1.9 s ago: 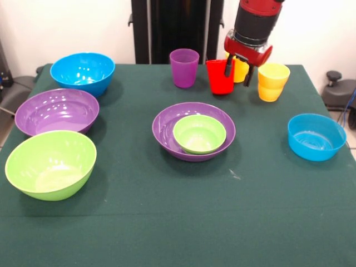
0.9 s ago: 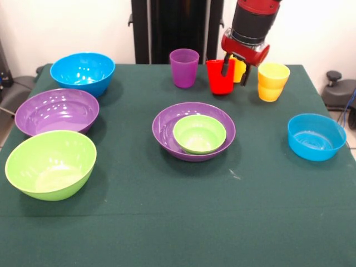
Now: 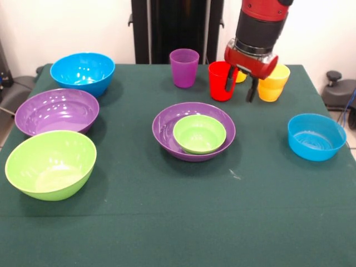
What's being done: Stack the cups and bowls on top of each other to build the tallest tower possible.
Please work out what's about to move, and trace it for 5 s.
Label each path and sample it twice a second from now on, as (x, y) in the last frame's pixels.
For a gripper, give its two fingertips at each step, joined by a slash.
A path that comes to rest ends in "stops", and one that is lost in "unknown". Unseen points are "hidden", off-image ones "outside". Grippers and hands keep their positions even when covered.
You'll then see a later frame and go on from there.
gripper: (247, 101)/(231, 93) (250, 111)/(233, 103) (253, 102)/(236, 93) (258, 90)/(241, 82) (260, 81)/(242, 73) (257, 70)/(241, 62) (255, 64)/(239, 56) (255, 67)/(239, 59) (255, 67)/(240, 60) (249, 74)/(234, 67) (244, 82)/(229, 74)

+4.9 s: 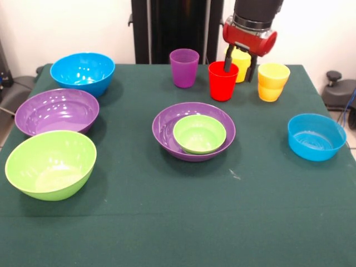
gripper: (245, 81)/(230, 73) (243, 83)/(228, 75) (242, 83)/(227, 75) (240, 83)/(225, 76) (239, 85)/(224, 78) (238, 85)/(223, 78) (239, 85)/(224, 78) (240, 85)/(224, 78) (243, 79)/(228, 72) (244, 74)/(229, 67) (243, 74)/(228, 67)

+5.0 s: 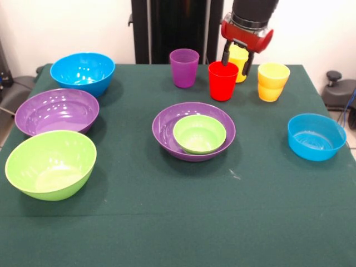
gripper: (243, 74)/(228, 67) (241, 76)/(226, 69) (239, 79)/(224, 72) (237, 83)/(222, 76) (236, 84)/(222, 77) (236, 84)/(222, 77) (236, 85)/(222, 77) (235, 86)/(221, 79) (237, 87)/(223, 80) (238, 85)/(224, 78) (235, 86)/(220, 79)

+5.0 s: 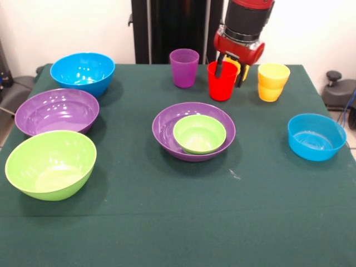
gripper: (235, 87)/(220, 79) (237, 90)/(222, 82) (243, 84)/(227, 76) (250, 78)/(234, 71) (260, 70)/(244, 63) (260, 58)/(245, 52) (257, 57)/(242, 50) (253, 60)/(238, 53) (246, 63)/(231, 56) (231, 76)/(217, 69) (230, 79)/(216, 72)

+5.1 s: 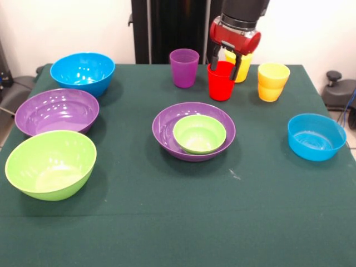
red cup: (222, 81) (222, 81) (222, 81) (222, 81) (222, 81) (222, 81) (221, 80) (222, 80) (222, 78) (222, 76) (220, 73)
yellow cup: (238, 63) (238, 63) (238, 63) (238, 63) (238, 63) (238, 63) (238, 63) (238, 64) (239, 64) (245, 60) (255, 53)
gripper: (230, 79)/(216, 72) (230, 79)/(216, 72) (230, 79)/(216, 72) (232, 79)/(218, 72) (235, 80)/(221, 73) (235, 79)/(221, 72) (235, 78)/(221, 70) (235, 78)/(222, 71) (239, 81)/(226, 74) (234, 80)/(232, 79) (231, 80)/(231, 80)

